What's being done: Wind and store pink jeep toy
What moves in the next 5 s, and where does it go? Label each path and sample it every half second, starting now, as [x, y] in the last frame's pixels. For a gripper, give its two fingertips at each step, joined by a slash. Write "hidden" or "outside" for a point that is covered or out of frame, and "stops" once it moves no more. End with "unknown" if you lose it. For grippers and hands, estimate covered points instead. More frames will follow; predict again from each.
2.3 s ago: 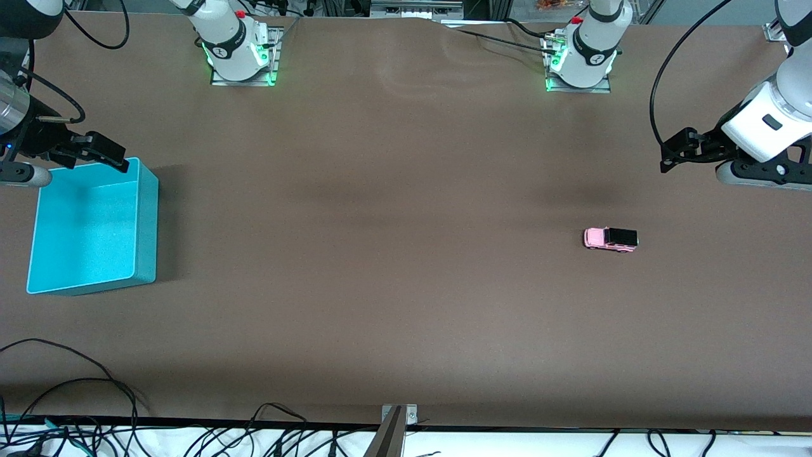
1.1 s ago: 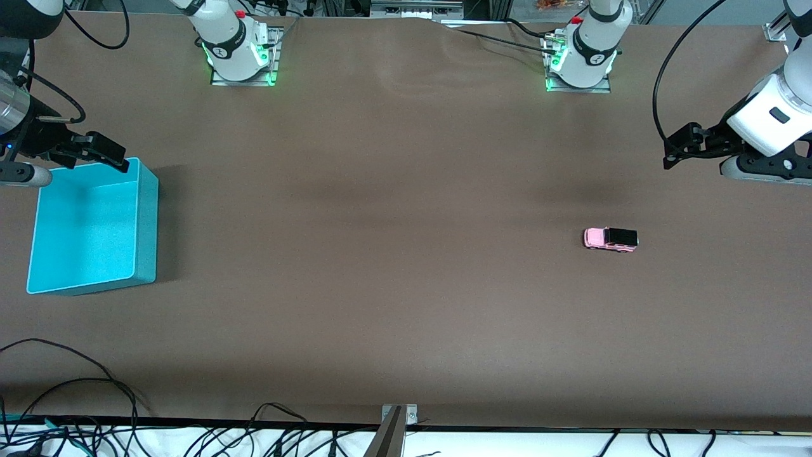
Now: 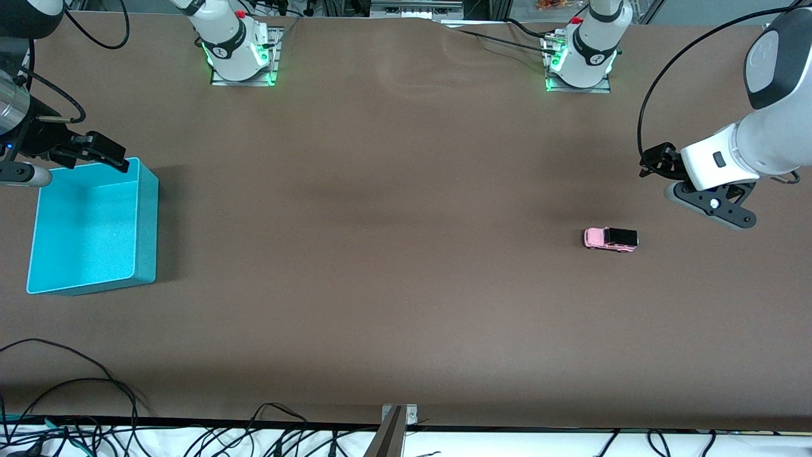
pink toy jeep: [610, 239] [610, 239] [610, 239] [610, 239] [610, 239] [610, 239] [611, 239] [614, 239] [631, 239] [666, 238] [702, 237]
robot's left gripper: [644, 172]/[686, 192] [656, 172]/[684, 207] [652, 188]/[665, 227] [624, 204]/[630, 239] [619, 218]/[620, 251] [616, 219]/[616, 251] [613, 226]/[612, 248] [614, 230]/[613, 247] [631, 230]/[632, 247] [669, 228]/[670, 245] [706, 228]/[707, 245]

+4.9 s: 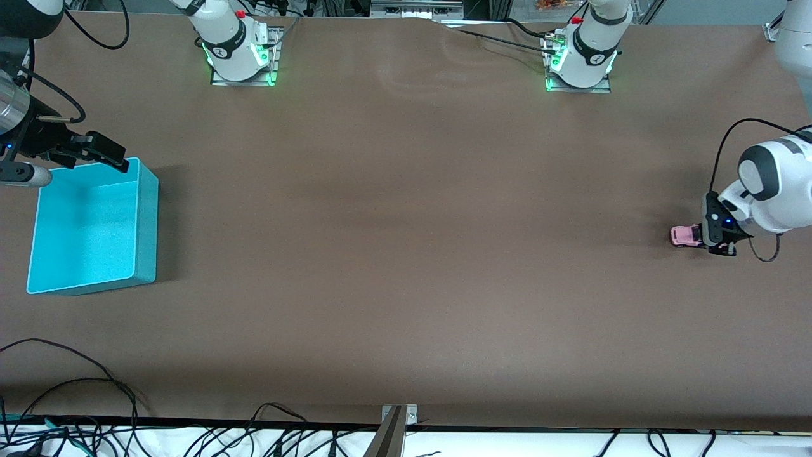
pink toy jeep: [697, 237] [722, 236] [719, 235] [668, 232] [581, 227] [448, 219] [293, 209] [180, 199] stops
robot's left gripper: [699, 228]/[700, 245] [726, 227]/[727, 244] [728, 218]/[731, 247] [751, 208]/[757, 242] [754, 201]/[767, 237] [745, 187]/[771, 222] [740, 180]/[777, 210] [744, 168]/[785, 195] [729, 167]/[778, 192] [686, 157]/[735, 169] [660, 131]/[711, 141]

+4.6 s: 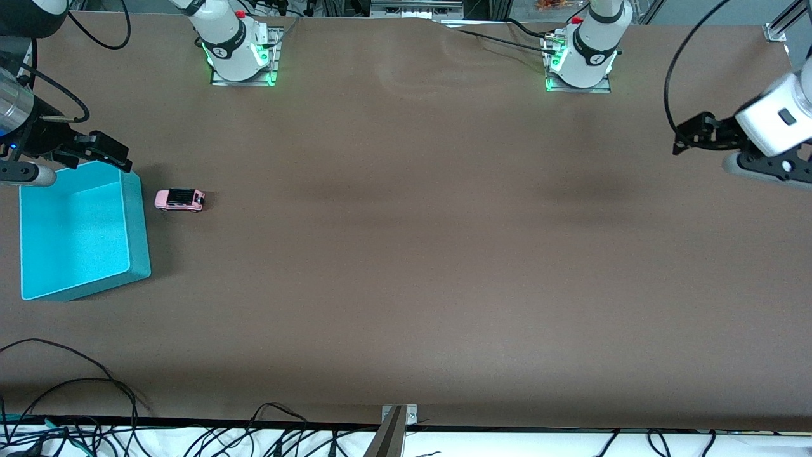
robot's left gripper: [677, 150]/[727, 161] [658, 131]/[709, 141] [664, 132]/[714, 142] [659, 131]/[709, 142] [661, 132]/[711, 142] [670, 144]/[721, 153] [674, 152]/[725, 161] [672, 152]/[723, 161] stops
robot's right gripper: [79, 165]/[127, 168] [81, 166]/[130, 168] [84, 168]/[132, 170] [89, 172]/[136, 175] [115, 191]/[158, 193] [131, 202]/[170, 206] [151, 201]/[186, 205] [156, 191]/[185, 204] [160, 186]/[181, 208] [168, 189]/[173, 218] [178, 183]/[178, 213]

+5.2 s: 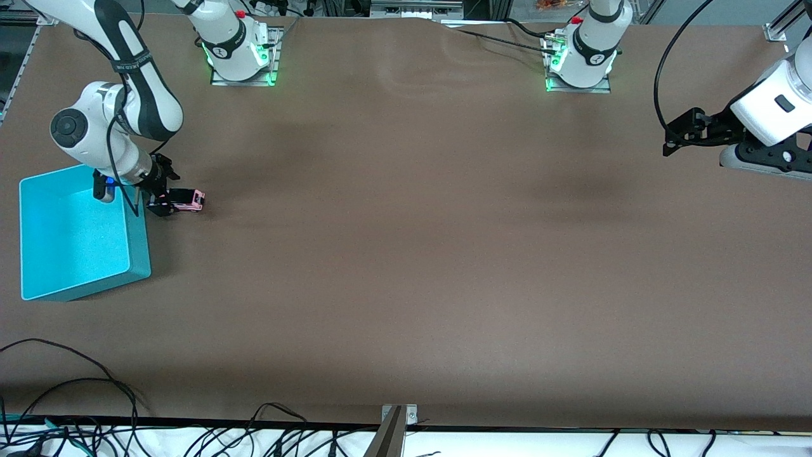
pink toy jeep: [180, 199] [180, 199] [175, 200] [170, 201] [142, 194] [103, 183] [82, 180] [75, 198] [88, 207] [91, 209] [94, 211]
robot's right gripper: [176, 181]/[176, 211] [179, 185]/[178, 214] [179, 197]/[179, 212] [172, 201]/[176, 216] [146, 188]/[160, 199] [89, 181]/[110, 184] [72, 181]/[94, 180] [64, 198]/[85, 199] [82, 208]/[102, 209] [84, 209]/[107, 213] [55, 191]/[95, 198]

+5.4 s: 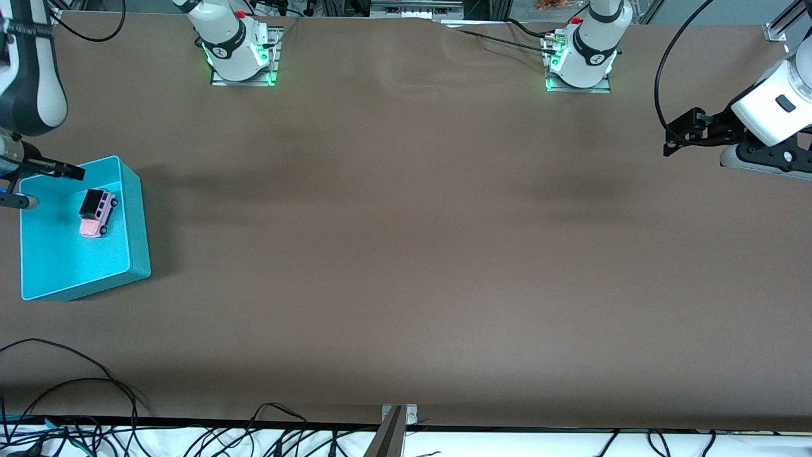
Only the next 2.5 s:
robot's right gripper: [37, 168]/[80, 177] [30, 158]/[78, 170] [60, 146]/[99, 159] [94, 154]/[134, 164] [87, 159]/[132, 163] [80, 156]/[127, 161]

